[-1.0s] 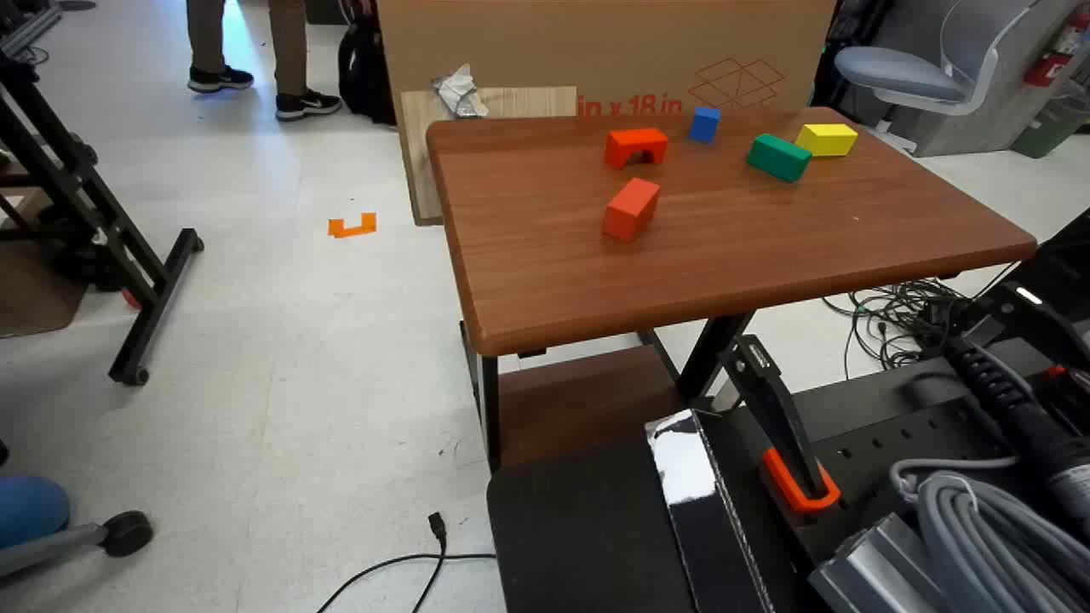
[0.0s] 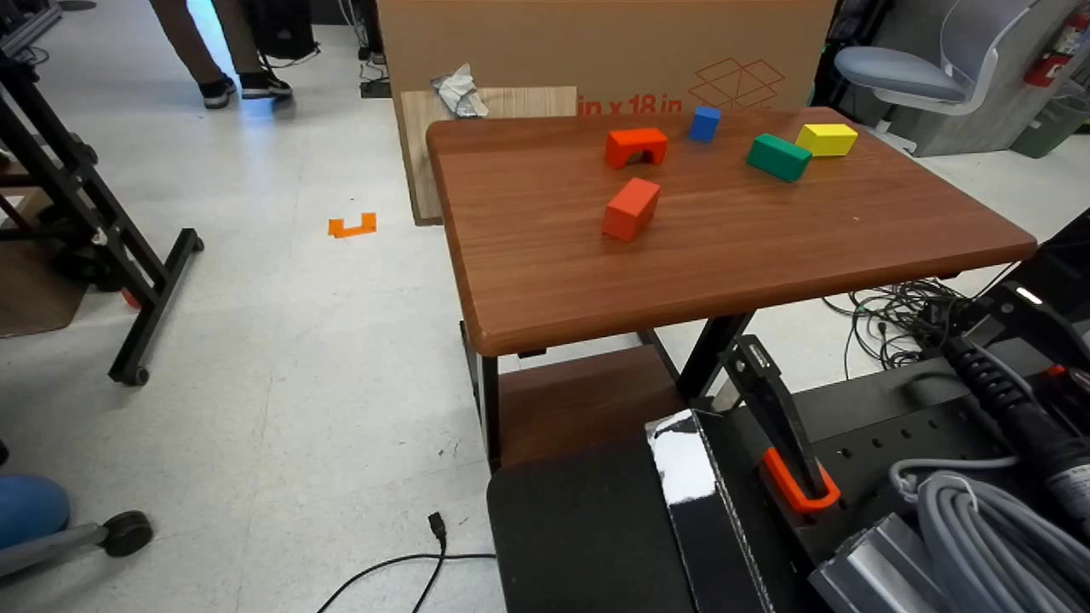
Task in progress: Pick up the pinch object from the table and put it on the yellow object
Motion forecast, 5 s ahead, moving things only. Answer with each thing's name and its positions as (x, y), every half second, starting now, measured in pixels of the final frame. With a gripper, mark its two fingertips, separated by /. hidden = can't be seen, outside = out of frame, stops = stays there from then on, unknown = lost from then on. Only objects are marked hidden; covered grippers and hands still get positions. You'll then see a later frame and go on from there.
red rectangular block: (630, 209) (630, 209) (630, 209) (630, 209) (630, 209) (630, 209) (630, 209) (630, 209) (632, 209) (625, 200) (686, 138)
gripper: outside outside outside (857, 53)/(819, 60) (754, 96)/(718, 122) (714, 128)/(671, 159) (697, 158)/(660, 201) (677, 178)/(642, 228) (656, 187)/(611, 234) (632, 199)/(596, 231) (677, 141)/(635, 164)

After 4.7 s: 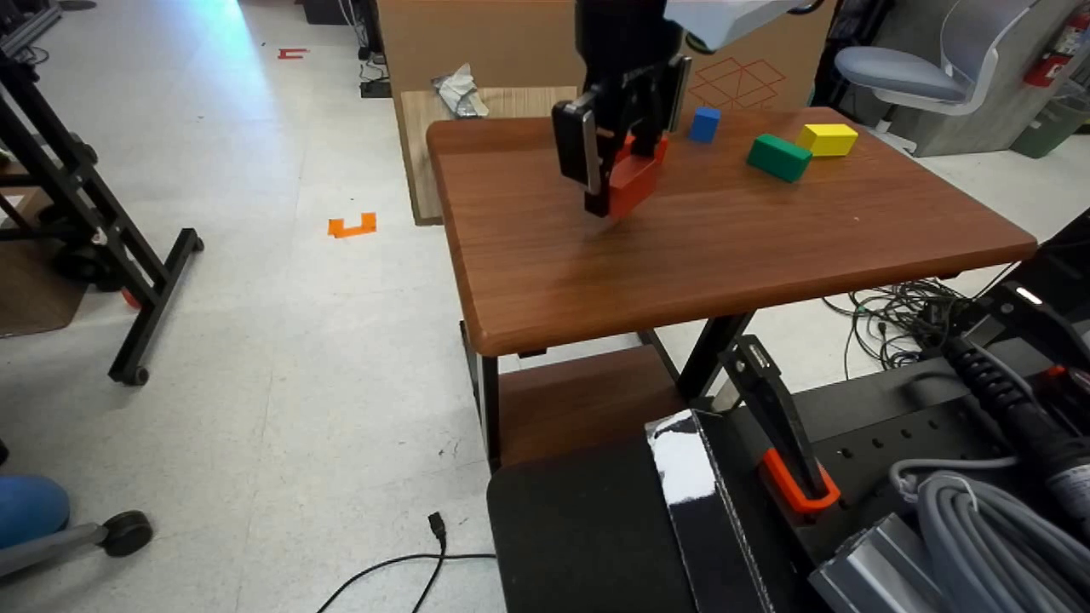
red rectangular block: (628, 186) (737, 96) (834, 68) (841, 71) (835, 78) (851, 81) (848, 92) (845, 104) (842, 112) stops
gripper: (637, 181)/(599, 211) (742, 100)/(697, 117) (851, 70)/(799, 81) (855, 87)/(802, 92) (846, 88)/(798, 92) (861, 90)/(817, 96) (857, 99)/(815, 106) (852, 117)/(811, 124) (852, 119)/(811, 125) (852, 124)/(807, 131) (853, 101)/(796, 108)

